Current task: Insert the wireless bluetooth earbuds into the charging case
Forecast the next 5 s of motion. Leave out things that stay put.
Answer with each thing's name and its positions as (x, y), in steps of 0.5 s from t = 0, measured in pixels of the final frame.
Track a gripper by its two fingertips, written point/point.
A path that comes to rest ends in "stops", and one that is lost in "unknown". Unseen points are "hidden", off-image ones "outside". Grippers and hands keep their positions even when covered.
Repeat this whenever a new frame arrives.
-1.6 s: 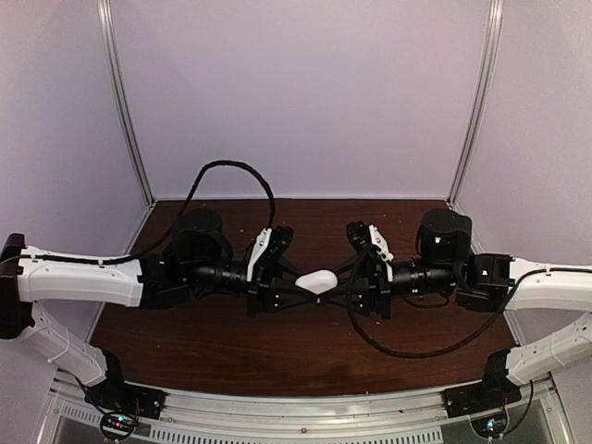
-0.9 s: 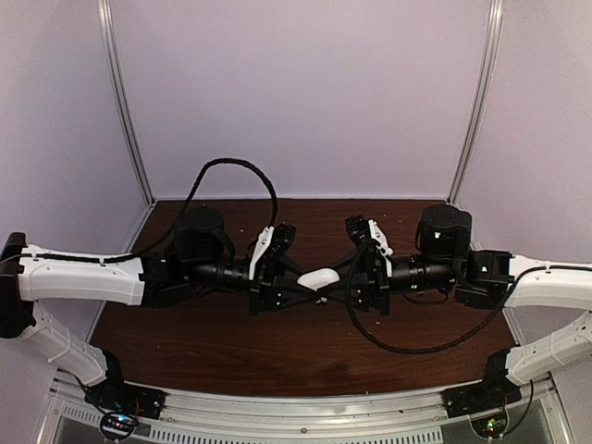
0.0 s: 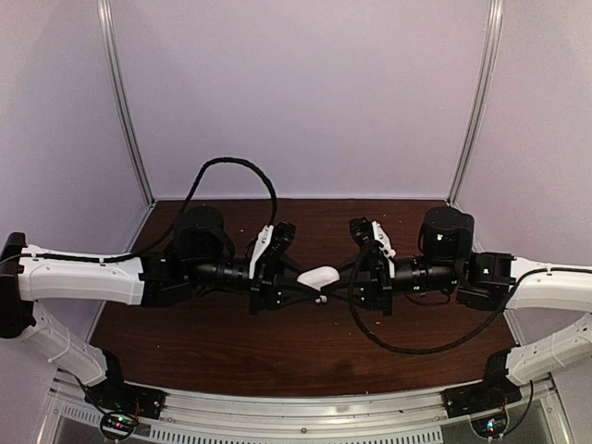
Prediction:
white charging case: (318, 278) (327, 280) (331, 279) (330, 278) (330, 279) (332, 281) (334, 283) (335, 284) (336, 283) (336, 283) (344, 285)
robot's left gripper: (319, 284)/(319, 294) (313, 256)/(315, 295) (315, 264)/(314, 299) (320, 277)/(318, 296) (323, 279)/(322, 291) (325, 283)/(324, 295) (327, 283)/(326, 295) (327, 277)/(326, 299) (326, 272)/(326, 295) (322, 261)/(323, 283) (305, 241)/(314, 275)
robot's right gripper: (323, 289)/(323, 279) (333, 293)/(334, 283) (336, 289)/(336, 279) (335, 287)/(336, 277) (334, 289)/(335, 278) (332, 300)/(332, 286) (332, 298)/(332, 286) (332, 296)/(332, 286) (334, 296)/(335, 285) (335, 298)/(335, 288) (341, 302)/(341, 291)

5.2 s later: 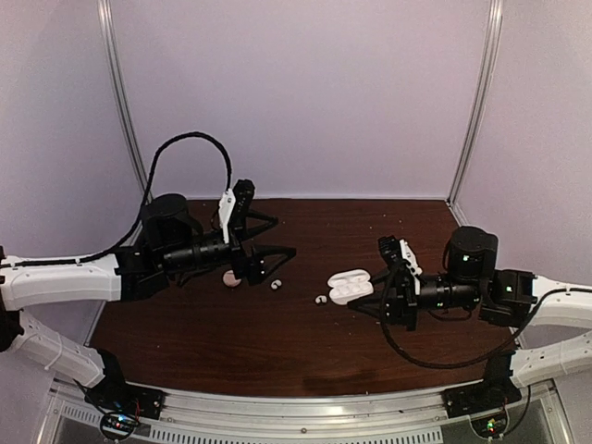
white charging case: (351, 287) (361, 276) (366, 279) (367, 281) (367, 281) (366, 281) (366, 280) (365, 280) (358, 285) (352, 286) (351, 282)
white earbud: (321, 300) (321, 300) (321, 300) (321, 300) (321, 300) (322, 300) (321, 301) (312, 292) (310, 264) (339, 283) (340, 282)
robot's left gripper: (277, 221)/(294, 251) (295, 262)/(308, 276) (314, 279)/(320, 286) (316, 285)/(318, 290) (317, 290)/(319, 295) (321, 295)/(323, 301) (323, 299)/(323, 300) (307, 280)/(307, 281) (304, 261)/(305, 263) (335, 278)/(335, 280) (338, 282)/(338, 283)
robot's right gripper: (349, 304)/(349, 294) (358, 293)/(359, 284) (364, 298)/(364, 288) (365, 300)/(365, 289) (365, 300)/(364, 289) (365, 300)/(364, 289) (364, 299)/(364, 289) (364, 298)/(363, 287) (356, 304)/(355, 292) (350, 305)/(349, 294) (348, 300)/(348, 289)

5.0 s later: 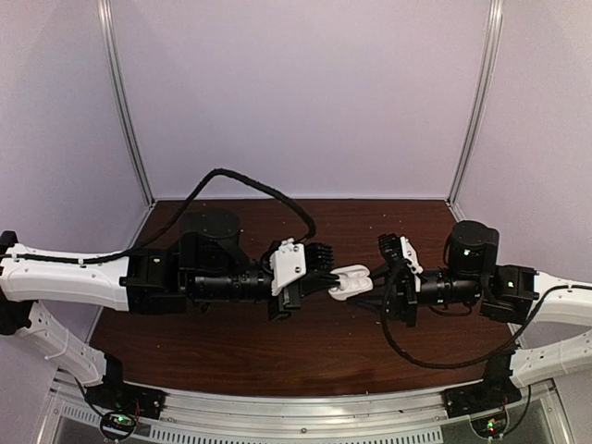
white charging case: (351, 282) (352, 281) (352, 286) (352, 293) (352, 291) (352, 287) (351, 286) (351, 286) (353, 289) (354, 296) (354, 296)
white earbud: (339, 282) (344, 282) (346, 286) (347, 293) (346, 293) (343, 292) (342, 291) (343, 290) (345, 294) (346, 301) (346, 302)
robot's left gripper: (337, 282)/(338, 283) (342, 283)/(342, 284) (342, 288)/(342, 290) (343, 299)/(343, 300) (339, 287)/(340, 296) (327, 272)/(328, 279) (336, 289)/(336, 291) (337, 290)/(337, 292) (342, 294)/(342, 295) (344, 303)/(344, 305) (343, 303)/(342, 304)
robot's right gripper: (348, 300)/(348, 289) (350, 299)/(350, 287) (350, 304)/(351, 293) (351, 314)/(351, 302) (351, 308)/(351, 296) (350, 306)/(350, 294) (347, 304)/(348, 292) (347, 303)/(348, 292) (350, 307)/(351, 296) (351, 316)/(352, 304) (352, 316)/(352, 304)

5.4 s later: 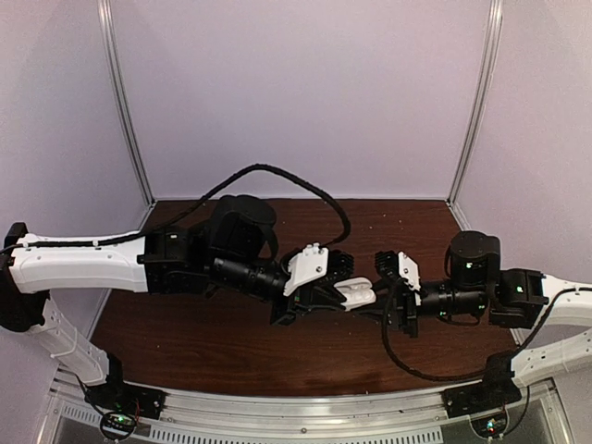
white charging case: (354, 294) (354, 279) (355, 282) (357, 284) (358, 285) stops
white earbud: (346, 300) (344, 283) (345, 287) (347, 288) (348, 290) stops
white earbud: hidden hidden (276, 284) (276, 284) (276, 284) (278, 284) (288, 286) (287, 283) (289, 284) (288, 284) (283, 298)
robot's left gripper: (343, 299)/(342, 308) (316, 276)/(316, 286) (278, 266)/(281, 270) (266, 282)/(269, 284) (267, 278)/(270, 280) (269, 283)/(269, 284) (285, 291)/(286, 292) (286, 283)/(291, 289) (290, 275)/(297, 286) (292, 282)/(296, 290) (283, 296)/(286, 299)
robot's right gripper: (352, 313)/(353, 301) (351, 297)/(353, 286) (353, 300)/(355, 290) (355, 302)/(356, 291) stops

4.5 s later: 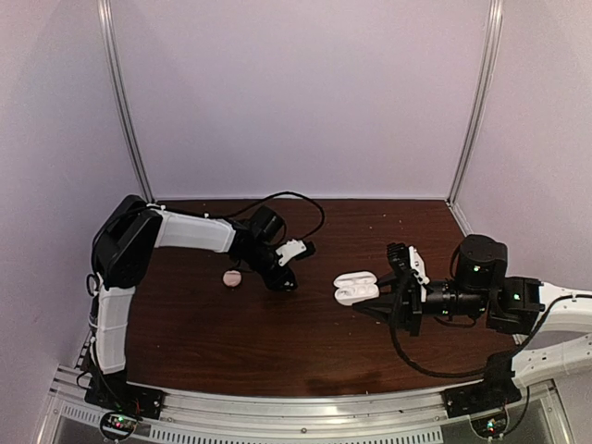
white charging case: (356, 288) (356, 289) (356, 289) (356, 289) (356, 289) (357, 289) (357, 289) (357, 289) (357, 289) (354, 291) (339, 303)
white earbud: (346, 293) (346, 294) (346, 294) (346, 294) (346, 294) (346, 294) (347, 294) (347, 294) (347, 294) (344, 296) (330, 310)
white earbud: (288, 284) (282, 300) (284, 321) (285, 320) (285, 320) hidden hidden hidden (283, 311) (282, 284) (292, 265)
robot's left gripper: (292, 283)/(295, 290) (283, 298)/(285, 301) (285, 317)/(288, 322) (279, 291)/(284, 302) (290, 317)/(292, 325) (291, 318)/(293, 326) (288, 318)/(290, 326) (283, 312)/(286, 319) (281, 314)/(283, 318) (281, 287)/(283, 291) (287, 259)/(287, 266)
robot's right gripper: (354, 306)/(355, 295) (354, 307)/(354, 296) (354, 307)/(354, 296) (354, 307)/(354, 296) (354, 307)/(355, 296) (354, 307)/(355, 295) (354, 306)/(355, 295) (354, 306)/(355, 295) (354, 306)/(355, 295) (354, 308)/(354, 296) (338, 322)/(338, 311)

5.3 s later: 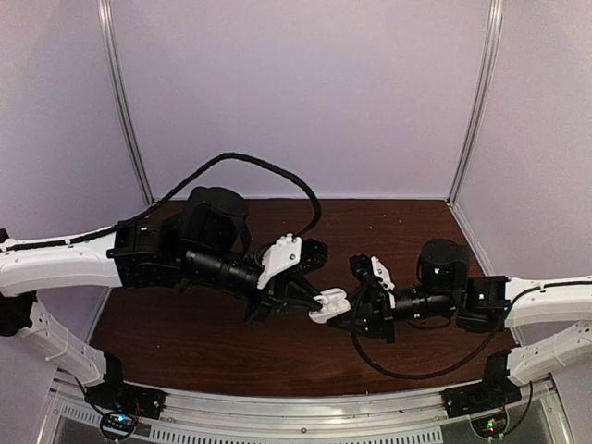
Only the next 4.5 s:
white earbud: (322, 300) (329, 303) (331, 306) (333, 308) (333, 309) (333, 310) (333, 307) (334, 304) stops
robot's left gripper: (320, 299)/(320, 306) (328, 303)/(328, 310) (332, 303)/(332, 310) (331, 303)/(331, 314) (328, 299)/(328, 314) (323, 285)/(323, 296) (326, 286)/(327, 306) (326, 288)/(328, 302) (328, 290)/(329, 297) (331, 286)/(332, 297)

